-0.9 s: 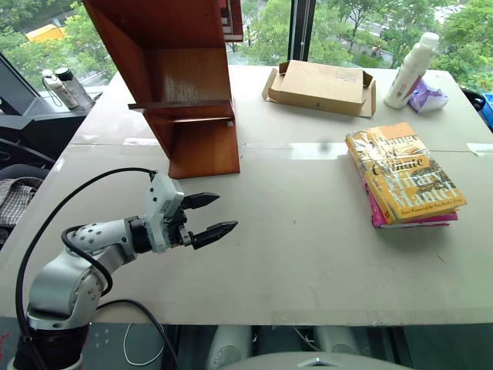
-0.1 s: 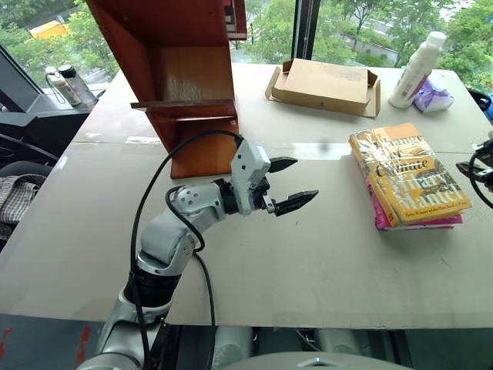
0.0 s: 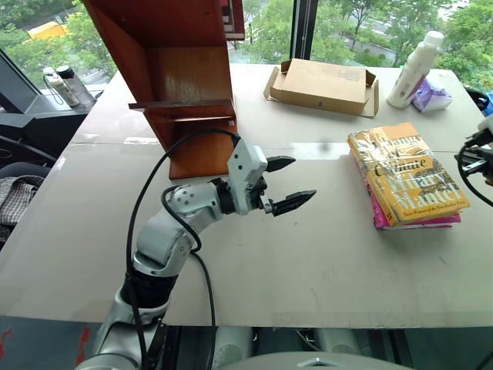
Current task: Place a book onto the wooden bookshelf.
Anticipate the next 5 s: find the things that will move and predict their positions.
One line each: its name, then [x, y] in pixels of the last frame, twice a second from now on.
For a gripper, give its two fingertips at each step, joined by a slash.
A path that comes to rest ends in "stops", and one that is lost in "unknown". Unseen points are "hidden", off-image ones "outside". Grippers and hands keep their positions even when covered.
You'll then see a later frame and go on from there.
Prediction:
yellow book: [408, 173] [408, 173] [401, 172] [367, 170] [353, 170] [353, 170] [331, 172] [327, 172] [327, 172] [330, 173] [334, 160]
pink book: [408, 183] [408, 183] [401, 182] [368, 180] [353, 181] stops
left gripper: [296, 160]/[317, 191] [302, 157]/[322, 193] [318, 163]/[337, 199] [306, 166]/[325, 200] [267, 170]/[283, 203] [250, 170]/[263, 207] [245, 172]/[260, 202] [257, 167]/[257, 180] [292, 170]/[283, 176] [316, 172]/[308, 178] [313, 164]/[309, 170]
right gripper: [454, 156]/[456, 159] [455, 172]/[456, 175] [443, 183]/[444, 187] [405, 183]/[406, 187] [415, 182]/[416, 185] [387, 163]/[388, 167] [369, 167]/[370, 170] [422, 186]/[407, 216] [450, 185]/[423, 229] [444, 179]/[415, 221] [468, 170]/[435, 207]

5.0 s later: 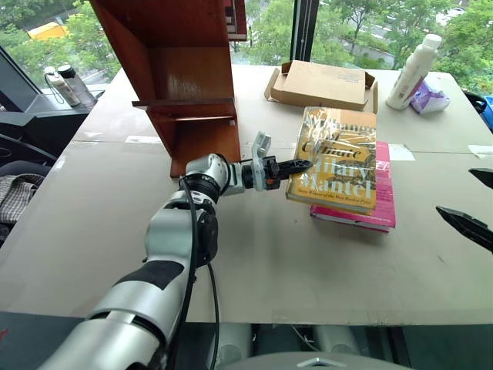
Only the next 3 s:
yellow book: [334, 160] [314, 123] [274, 22] [198, 31] [191, 78] [190, 87] [190, 87]
left gripper: [313, 164]/[309, 170] [283, 146]/[277, 150] [242, 40]/[235, 40] [189, 15]/[188, 30] [192, 71]/[192, 84] [226, 81]/[233, 114] [238, 160]/[250, 180]
right gripper: [468, 170]/[435, 207] [463, 92]/[439, 129] [450, 89]/[438, 127] [429, 94]/[420, 135] [423, 102]/[412, 143] [426, 99]/[412, 140] [450, 163]/[428, 191]

